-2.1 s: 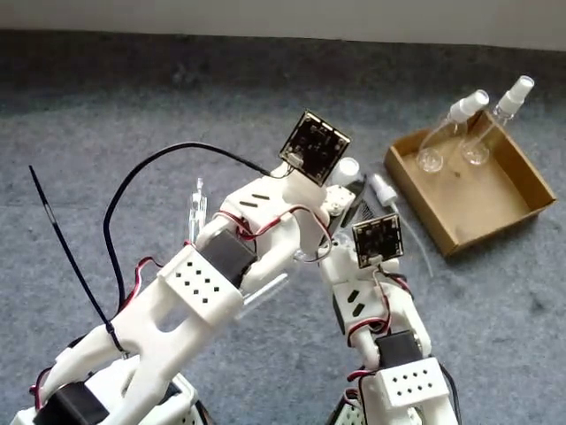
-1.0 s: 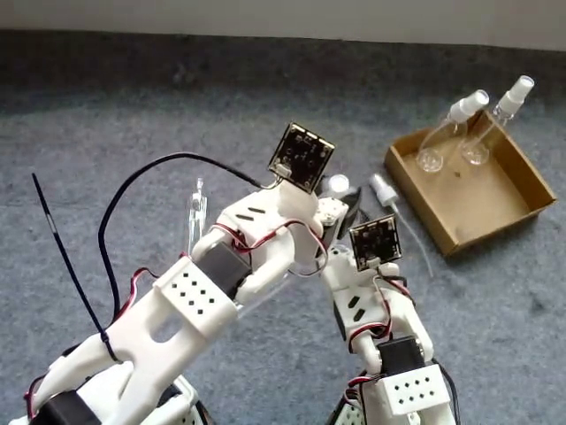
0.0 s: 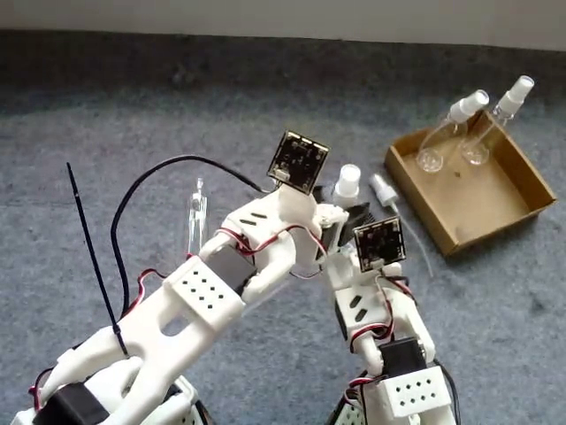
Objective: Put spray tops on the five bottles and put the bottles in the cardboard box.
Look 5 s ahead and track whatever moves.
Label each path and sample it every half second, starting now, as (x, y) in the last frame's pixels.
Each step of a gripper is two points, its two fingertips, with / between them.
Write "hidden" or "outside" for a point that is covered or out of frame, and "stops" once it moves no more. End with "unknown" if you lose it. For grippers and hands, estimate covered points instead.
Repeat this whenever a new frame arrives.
clear plastic bottle: (343, 222) (343, 222) (355, 219) (412, 203) (473, 169) (504, 158) (507, 162) (509, 159) stops
white spray top: (347, 185) (346, 185) (359, 182) (426, 168) (493, 134) (527, 125) (530, 128) (532, 123) (537, 117) (538, 116) (535, 120)
left gripper: (322, 187)/(369, 205) (291, 191)/(341, 207) (262, 200)/(308, 213) (237, 228)/(255, 233) (222, 236)/(234, 237) (215, 227)/(226, 228) (213, 221)/(224, 221) stops
right gripper: (317, 215)/(363, 204) (317, 215)/(362, 203) (329, 210)/(374, 200) (388, 188)/(437, 188) (447, 158)/(498, 165) (481, 148)/(527, 160) (490, 148)/(529, 163) (495, 142)/(530, 158) (503, 132)/(535, 150) stops

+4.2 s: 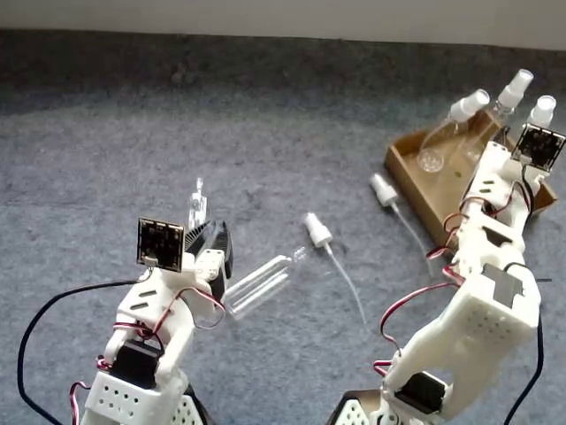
clear plastic bottle: (514, 151) (511, 155) (509, 158) (507, 161) (509, 163) stops
white spray top: (539, 114) (537, 118) (534, 122) (532, 125) (535, 128) (536, 131) (537, 133) hidden (537, 133) stops
left gripper: (213, 221)/(224, 221) (213, 221)/(224, 221) (213, 221)/(224, 221) (213, 221)/(224, 221) (212, 220)/(224, 221) (212, 220)/(224, 221) (212, 220)/(224, 221) (212, 220)/(224, 221) (193, 216)/(205, 215) (162, 220)/(174, 218) (144, 221)/(157, 218)
right gripper: (506, 127)/(537, 146) (503, 131)/(534, 149) (500, 134)/(531, 152) (498, 137)/(529, 155) (499, 139)/(531, 157) (496, 144)/(533, 163) (489, 153)/(537, 174) (487, 162)/(537, 182) (471, 171)/(524, 185) (397, 188)/(452, 189) (315, 222)/(368, 216)

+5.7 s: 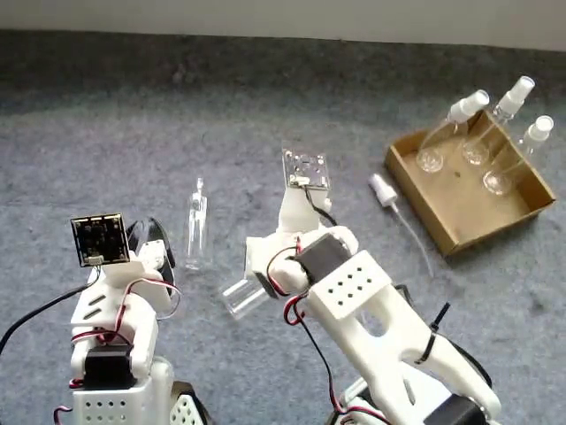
clear plastic bottle: (263, 284) (263, 284) (264, 285) (265, 287) (294, 280) (305, 279) (306, 282) (303, 280) (297, 275) (291, 270) (290, 273)
right gripper: (264, 270)/(311, 263) (255, 268)/(298, 277) (255, 269)/(294, 275) (256, 270)/(290, 272) (276, 269)/(309, 261) (284, 273)/(312, 256) (285, 274)/(315, 260) (283, 273)/(313, 260) (278, 272)/(307, 255) (272, 270)/(300, 251) (271, 271)/(299, 253)

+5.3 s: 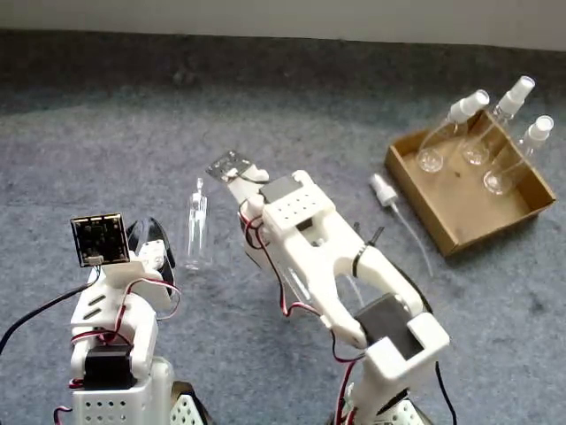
clear plastic bottle: (290, 275) (284, 277) (280, 279) (288, 271) (312, 251) (340, 229) (363, 220) (381, 232) (384, 238) (399, 224) (408, 218)
left gripper: (139, 220)/(150, 218) (139, 221)/(150, 218) (141, 220)/(150, 218) (138, 221)/(150, 218) (140, 221)/(153, 218) (143, 221)/(156, 218) (160, 228)/(173, 227) (196, 245)/(210, 249) (214, 237)/(226, 240) (252, 217)/(265, 221) (280, 205)/(298, 210)
right gripper: (271, 272)/(298, 254) (265, 272)/(293, 255) (263, 274)/(290, 257) (271, 270)/(298, 253) (292, 249)/(326, 233) (317, 223)/(359, 209) (336, 213)/(385, 199) (347, 226)/(400, 212) (352, 222)/(405, 217) (374, 210)/(422, 213) (385, 207)/(431, 213)

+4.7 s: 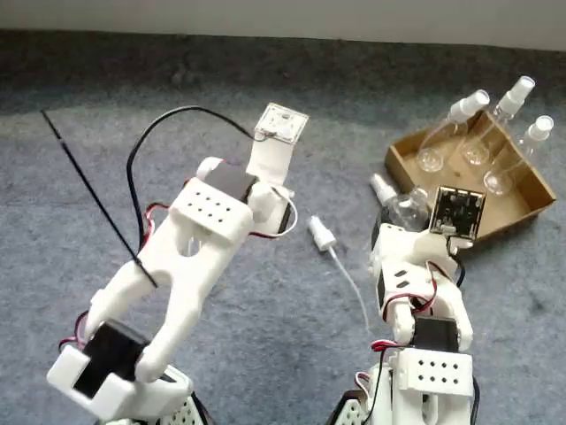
clear plastic bottle: (408, 218) (409, 218) (410, 219) (410, 219) (410, 219) (390, 217) (353, 217) (332, 211) (331, 212) (334, 216) (335, 219)
white spray top: (328, 247) (328, 247) (328, 247) (316, 244) (301, 240) (282, 204) (260, 170) (234, 163) (241, 149) (275, 119) (303, 105)
left gripper: (269, 205)/(282, 209) (287, 205)/(309, 210) (306, 205)/(335, 211) (300, 209)/(324, 215) (287, 213)/(304, 219) (275, 177)/(294, 182) (255, 139)/(277, 144) (232, 130)/(262, 136) (234, 114)/(268, 121) (271, 82)/(303, 92) (301, 68)/(331, 81)
right gripper: (385, 206)/(431, 212) (386, 207)/(432, 214) (387, 207)/(433, 215) (387, 207)/(433, 215) (387, 207)/(433, 215) (366, 202)/(412, 206) (329, 205)/(374, 197) (309, 204)/(352, 186) (308, 202)/(351, 185) (311, 206)/(354, 188) (312, 208)/(356, 189)

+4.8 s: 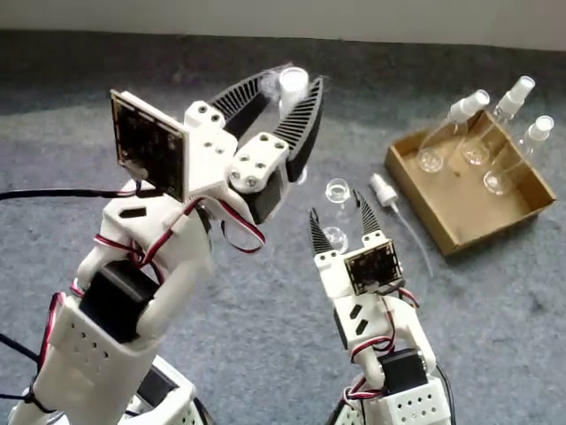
white spray top: (294, 104) (314, 107) (340, 123) (330, 128) (329, 128) (330, 172) (330, 193) (333, 189) (337, 184) stops
left gripper: (291, 65)/(322, 77) (313, 72)/(342, 85) (340, 89)/(369, 106) (329, 95)/(357, 112) (325, 96)/(356, 111) (324, 145)/(351, 159) (324, 169)/(349, 182) (328, 165)/(354, 178) (332, 162)/(359, 174) (326, 164)/(355, 176) (290, 176)/(326, 188)

